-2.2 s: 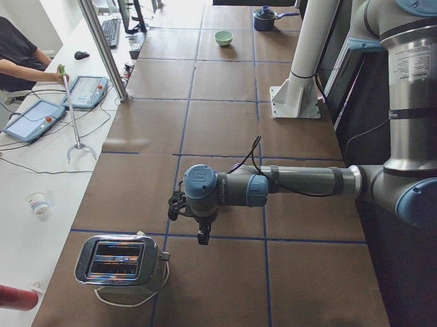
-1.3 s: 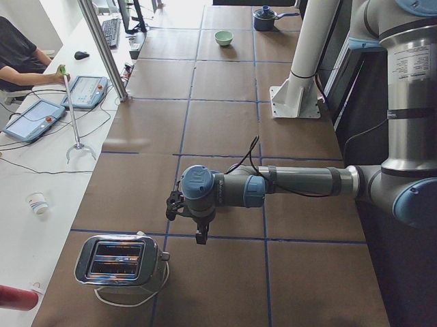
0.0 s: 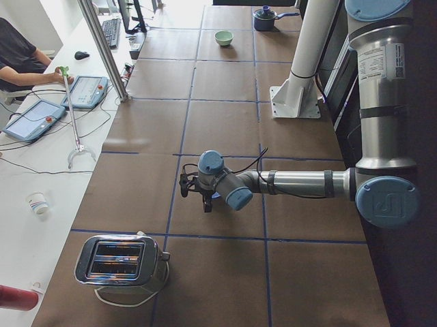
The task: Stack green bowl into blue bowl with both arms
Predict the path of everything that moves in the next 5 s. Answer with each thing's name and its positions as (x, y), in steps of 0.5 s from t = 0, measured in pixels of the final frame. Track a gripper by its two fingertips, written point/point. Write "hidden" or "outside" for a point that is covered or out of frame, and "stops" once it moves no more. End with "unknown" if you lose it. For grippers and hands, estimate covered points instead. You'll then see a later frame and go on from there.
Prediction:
blue bowl: (213, 186) (213, 186) hidden hidden hidden (204, 100) (213, 97) stops
robot's left gripper: (207, 208)/(205, 189) (212, 210)/(211, 191) (214, 200)/(214, 195) (215, 184)/(215, 183) (203, 143)/(203, 142) (212, 108)/(211, 108) (219, 104)/(219, 103) (221, 103)/(219, 99) (217, 97)/(212, 85) (216, 98)/(211, 84) (215, 101)/(211, 87)
robot's right gripper: outside outside outside outside outside outside outside outside (219, 0)/outside (220, 16)/(221, 12) (222, 30)/(224, 26)

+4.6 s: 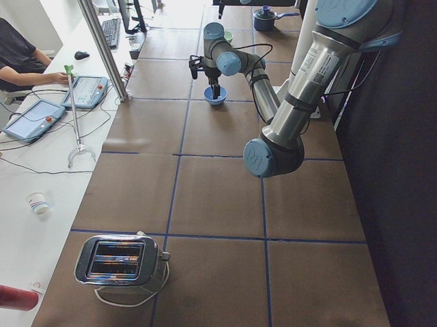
green bowl: (223, 38) (223, 38) (223, 38) (222, 38) (216, 35) (206, 41) (202, 53) (207, 67) (212, 80) (215, 88) (215, 92)
robot's left gripper: (215, 99)/(211, 85) (215, 101)/(211, 87) (214, 101)/(211, 87) (214, 102)/(210, 88) (216, 107)/(213, 93) (214, 126)/(216, 112) (205, 140)/(206, 126) (192, 155)/(195, 141) (187, 164)/(191, 149) (186, 166)/(190, 151) (185, 167)/(189, 152)
robot's right gripper: (220, 19)/(222, 15) (223, 32)/(224, 28) (224, 35)/(226, 31) (224, 35)/(225, 34) (220, 33)/(220, 33) (206, 36)/(206, 36) (204, 53)/(204, 53) (210, 72)/(210, 72) (216, 81)/(216, 81) (216, 82)/(217, 81) (209, 74)/(213, 73)

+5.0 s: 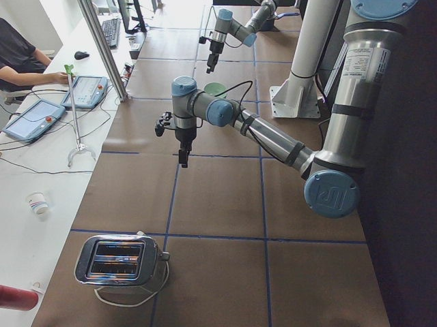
robot's left gripper: (185, 168)/(189, 152) (177, 186)/(183, 168) (174, 202)/(181, 181) (174, 225)/(182, 202) (179, 246)/(186, 220) (194, 262)/(199, 235) (195, 261)/(199, 234) (191, 252)/(195, 226) stops
robot's right gripper: (209, 74)/(213, 72) (204, 58)/(205, 55) (208, 33)/(206, 28) (214, 14)/(211, 9) (218, 6)/(216, 1) (219, 5)/(217, 1) stops

